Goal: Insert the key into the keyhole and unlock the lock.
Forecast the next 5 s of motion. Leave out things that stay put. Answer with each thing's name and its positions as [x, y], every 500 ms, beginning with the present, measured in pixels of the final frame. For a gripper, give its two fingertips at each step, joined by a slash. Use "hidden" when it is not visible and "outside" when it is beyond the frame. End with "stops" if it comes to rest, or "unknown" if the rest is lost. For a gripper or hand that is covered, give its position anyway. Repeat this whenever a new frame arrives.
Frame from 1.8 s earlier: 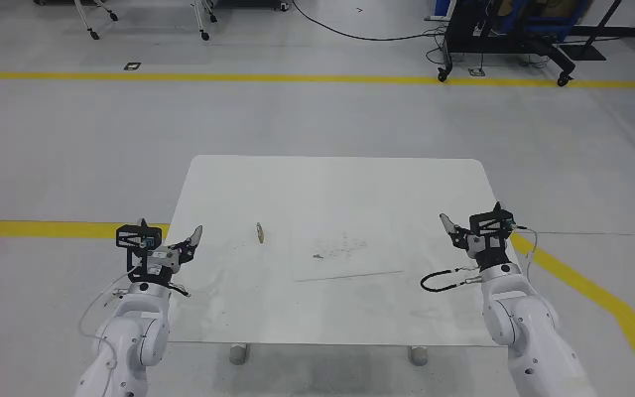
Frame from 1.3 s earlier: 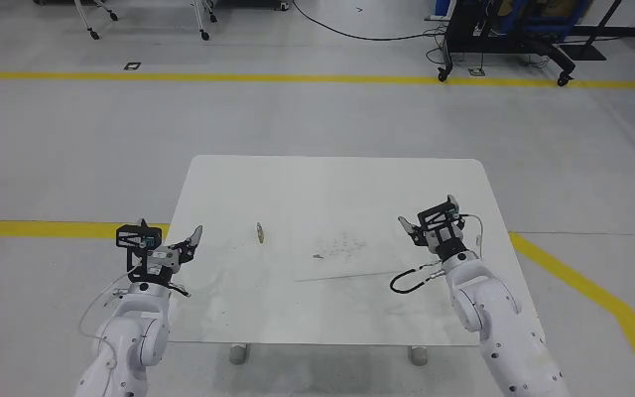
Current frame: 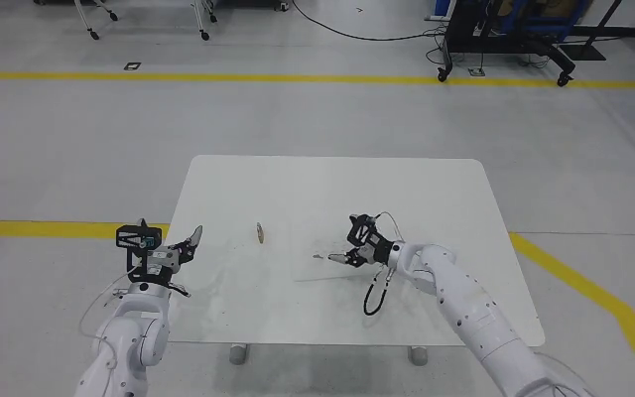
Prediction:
small silver key: [317, 256] [317, 256] [317, 256] [317, 249] [317, 241] [320, 239] [323, 238] [328, 232] [335, 225] [337, 220] [338, 211]
robot's left gripper: [142, 222]/[206, 228] [142, 222]/[206, 228] [142, 222]/[206, 228] [142, 222]/[206, 228] [142, 222]/[206, 228] [196, 191]/[253, 211] [266, 181]/[310, 216] [285, 187]/[321, 225] [290, 189]/[324, 226] [243, 158]/[294, 184] [253, 182]/[300, 197]
robot's right gripper: [328, 260]/[352, 217] [323, 277]/[329, 233] [314, 266]/[315, 248] [311, 251]/[311, 251] [313, 241]/[313, 240] [316, 243]/[316, 242] [319, 237]/[319, 237] [324, 233]/[324, 233] [334, 223]/[335, 223] [337, 219]/[337, 218] [341, 200]/[342, 200]

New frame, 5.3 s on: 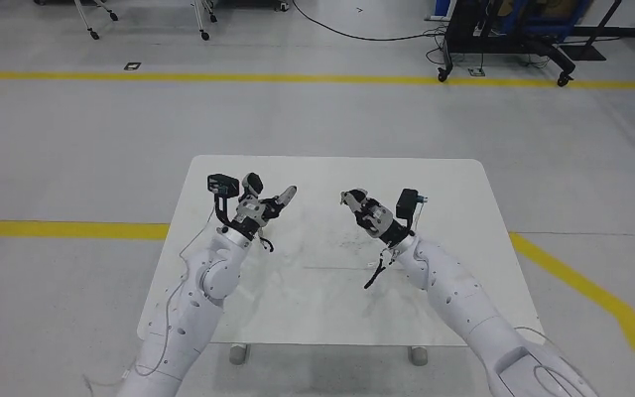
small silver key: [342, 199] [340, 195] [337, 193] [332, 196] [324, 198] [322, 198] [321, 199] [321, 200] [320, 201] [314, 195] [324, 221]
robot's left gripper: [255, 176]/[297, 189] [279, 186]/[294, 183] [307, 201]/[314, 200] [317, 207]/[324, 208] [319, 208]/[326, 209] [319, 204]/[319, 204] [312, 201]/[321, 201] [314, 202]/[322, 202] [316, 199]/[316, 199] [309, 191]/[309, 191] [320, 216]/[320, 216]
robot's right gripper: [345, 193]/[345, 193] [353, 188]/[353, 187] [345, 180]/[345, 181] [336, 188]/[336, 188] [324, 195]/[324, 195] [326, 193]/[326, 193] [325, 198]/[325, 198] [324, 199]/[324, 199] [325, 200]/[324, 200] [335, 202]/[326, 204] [343, 209]/[332, 218]

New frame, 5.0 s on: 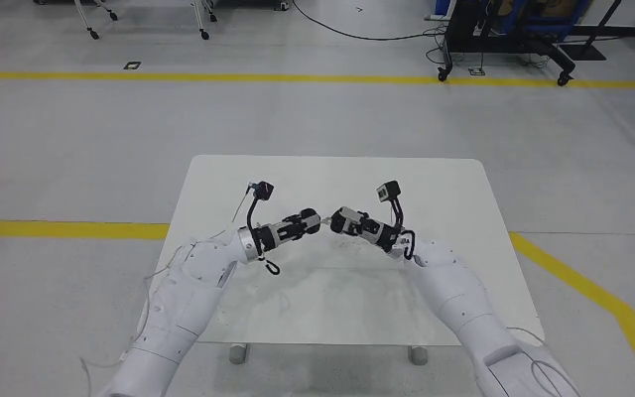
small silver key: [324, 221] [327, 229] [328, 232] [331, 230] [335, 226] [340, 223] stops
robot's left gripper: [320, 216]/[320, 216] [324, 224]/[324, 224] [326, 226]/[326, 226] [326, 225]/[326, 226] [326, 227]/[327, 227] [317, 222]/[327, 224] [286, 204]/[309, 214] [243, 229]/[290, 244] [252, 227]/[276, 232] [256, 227]/[273, 230] [265, 226]/[266, 227]
robot's right gripper: [343, 209]/[332, 218] [333, 228]/[328, 234] [327, 235]/[327, 235] [331, 231]/[329, 234] [332, 232]/[332, 232] [345, 222]/[345, 222] stops

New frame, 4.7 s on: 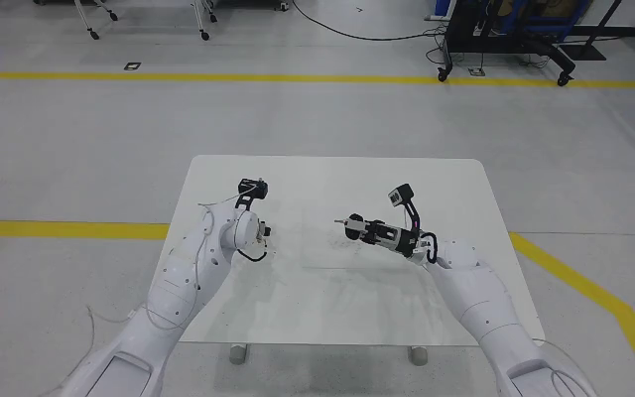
small silver key: [341, 221] [341, 221] [341, 221] [342, 210] [335, 199] [324, 205] [327, 204] [334, 200] [326, 204] [316, 200] [309, 203]
brass padlock: [260, 233] [273, 228] [296, 207] [312, 201] [327, 226] [319, 230] [314, 226] [311, 222] [306, 214] [291, 196] [290, 195]
robot's left gripper: [261, 229]/[262, 229] [268, 228]/[268, 228] [296, 202]/[296, 202] [306, 197]/[306, 197] [328, 226]/[328, 226] [322, 222]/[322, 222] [324, 226]/[324, 226] [315, 213]/[315, 213] [308, 207]/[308, 207] [293, 187]/[293, 187] [291, 184]/[291, 184]
robot's right gripper: [345, 222]/[345, 222] [345, 222]/[345, 222] [345, 222]/[345, 222] [345, 220]/[345, 220] [340, 196]/[340, 196] [324, 208]/[323, 209] [327, 205]/[327, 205] [337, 200]/[337, 200] [329, 205]/[329, 205] [318, 201]/[318, 201] [308, 206]/[308, 206]

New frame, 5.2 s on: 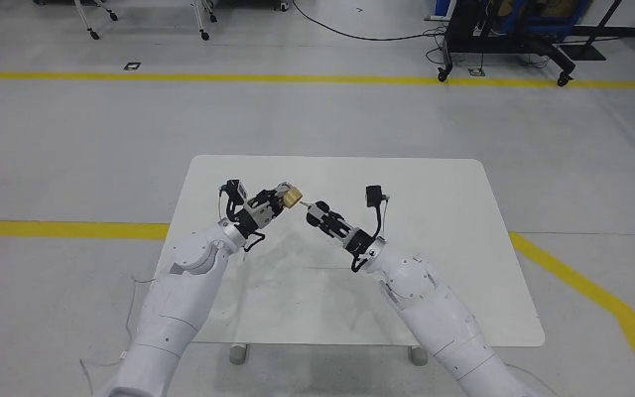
small silver key: [307, 204] [304, 206] [304, 206] [312, 196] [313, 199] [312, 207] [313, 212] [318, 215] [317, 218] stops
brass padlock: [290, 195] [290, 195] [291, 196] [295, 198] [299, 201] [299, 201] [298, 200] [301, 203] stops
robot's left gripper: [292, 185]/[292, 184] [294, 187]/[294, 187] [293, 186]/[293, 185] [294, 183]/[294, 183] [304, 193]/[304, 192] [304, 193]/[304, 192] [300, 190]/[300, 190] [304, 193]/[304, 193] stops
robot's right gripper: [309, 206]/[309, 206] [308, 207]/[308, 207] [303, 209]/[304, 209] [313, 198]/[313, 198] [312, 202]/[312, 202] [316, 201]/[316, 201] [312, 214]/[312, 214] [321, 217]/[321, 217] [317, 224]/[317, 224] stops

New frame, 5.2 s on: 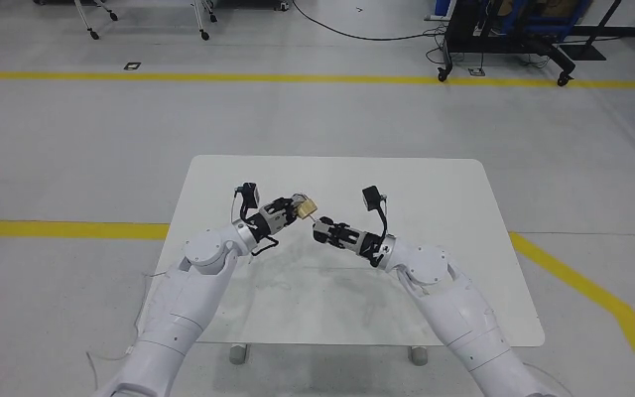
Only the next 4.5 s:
robot's right gripper: [313, 224]/[313, 224] [312, 222]/[312, 222] [315, 211]/[318, 216] [321, 210]/[321, 228] [319, 212]/[312, 235] [317, 212]/[312, 224] [317, 215]/[316, 215] [314, 213]/[310, 222] [313, 214]/[309, 224] [316, 211]/[316, 211]

